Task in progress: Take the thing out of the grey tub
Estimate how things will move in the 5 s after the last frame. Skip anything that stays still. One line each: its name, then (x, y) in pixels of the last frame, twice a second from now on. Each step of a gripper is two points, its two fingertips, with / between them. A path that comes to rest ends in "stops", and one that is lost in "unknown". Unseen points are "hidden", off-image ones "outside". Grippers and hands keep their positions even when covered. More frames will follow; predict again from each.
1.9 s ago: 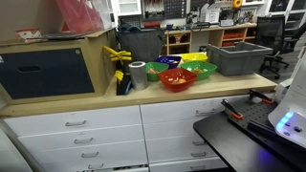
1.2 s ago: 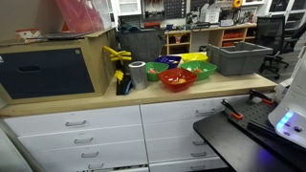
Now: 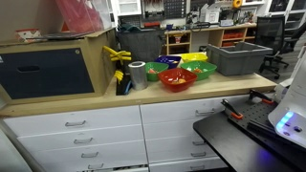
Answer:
gripper: (208, 5)/(193, 1) (183, 27)/(170, 26) (179, 33)/(167, 34) (187, 22)/(175, 24) (203, 17)/(191, 19) (213, 17)/(201, 19) (214, 20)/(202, 23) (213, 22)/(200, 25) (225, 23)/(212, 25) (236, 33)/(223, 35) (236, 48)/(222, 50)

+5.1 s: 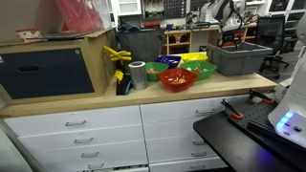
small pale item: hidden hidden hidden hidden hidden hidden hidden hidden (227, 48) (227, 37) (217, 33)
gripper: (236, 50)/(222, 52) (239, 57)/(226, 59) (238, 63)/(224, 64) (231, 57)/(218, 57) (231, 57)/(218, 57) (231, 63)/(218, 63) (230, 67)/(220, 67) (226, 66)/(223, 66) (225, 57)/(225, 57) (225, 44)/(225, 44) (216, 40)/(216, 40)

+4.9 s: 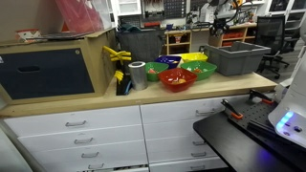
small pale item: (219, 32) (206, 34) (197, 38) (195, 42) (194, 42) hidden hidden hidden hidden hidden hidden
gripper: (217, 40)/(217, 40) (204, 41)/(204, 41) (196, 45)/(196, 45) (194, 47)/(194, 47) (196, 45)/(191, 45) (198, 42)/(187, 42) (200, 36)/(189, 37) (208, 24)/(195, 26) (214, 17)/(201, 19) (217, 12)/(204, 14) outside

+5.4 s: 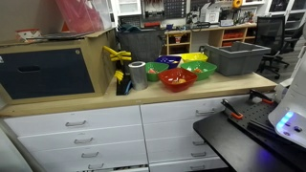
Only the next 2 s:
gripper: outside outside (259, 0)/(244, 1) (259, 0)/(244, 1) unknown

